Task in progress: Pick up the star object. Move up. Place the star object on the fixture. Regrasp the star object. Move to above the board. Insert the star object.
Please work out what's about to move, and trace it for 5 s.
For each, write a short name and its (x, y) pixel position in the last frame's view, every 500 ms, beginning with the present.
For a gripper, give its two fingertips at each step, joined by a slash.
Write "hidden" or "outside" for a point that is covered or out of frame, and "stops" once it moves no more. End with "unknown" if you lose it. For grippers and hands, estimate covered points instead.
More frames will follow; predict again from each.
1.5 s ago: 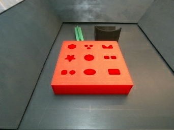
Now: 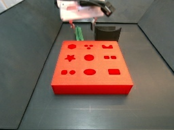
green star peg: (79, 34) (79, 34) (79, 34) (78, 34) (78, 34) (78, 30) (78, 24) (79, 16) (82, 7) hidden hidden
gripper: (91, 31)/(76, 33) (88, 40)/(72, 42) (84, 40)/(75, 41) (83, 40)/(76, 41) (83, 41)/(76, 42) (83, 38)/(76, 38) (83, 30)/(76, 31) (83, 20)/(75, 21) (83, 7)/(74, 8) outside outside

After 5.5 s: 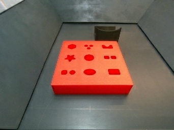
green star peg: hidden hidden hidden (108, 8) (108, 9) (108, 19) (108, 28) stops
gripper: outside (114, 3)/(105, 4) (116, 6)/(107, 6) (116, 6)/(107, 5) (117, 6)/(107, 5) (114, 19)/(106, 19) (118, 27)/(101, 27) (122, 14)/(103, 13) (126, 1)/(105, 1) outside outside

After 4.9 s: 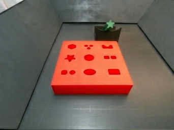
green star peg: (108, 28) (108, 28) (108, 28) (108, 28) (108, 28) (108, 28) (108, 28) (108, 28) hidden (105, 18) (104, 8)
gripper: outside outside outside outside outside outside (122, 9)/(103, 8) (119, 22)/(101, 22) (114, 31)/(104, 31) (112, 24)/(104, 24) (111, 9)/(102, 9)

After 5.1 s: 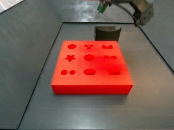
green star peg: (104, 5) (100, 0) hidden hidden (82, 1) (81, 3) (82, 6) (83, 13) (79, 19) (74, 25) (70, 30)
gripper: (110, 7)/(101, 7) outside outside outside outside outside outside outside (78, 17)/(66, 15) (74, 25)/(63, 23) (74, 27)/(62, 24)

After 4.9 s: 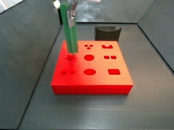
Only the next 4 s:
green star peg: (70, 29) (69, 34) (68, 37) (68, 37) (69, 37) (69, 37) (69, 37) (68, 37) (69, 39)
gripper: (74, 27)/(63, 24) (73, 33)/(62, 30) (71, 35)/(60, 32) (70, 35)/(60, 32) (72, 35)/(62, 32) (72, 35)/(62, 32) (73, 35)/(62, 32) (72, 36)/(61, 33) (72, 37)/(62, 34)

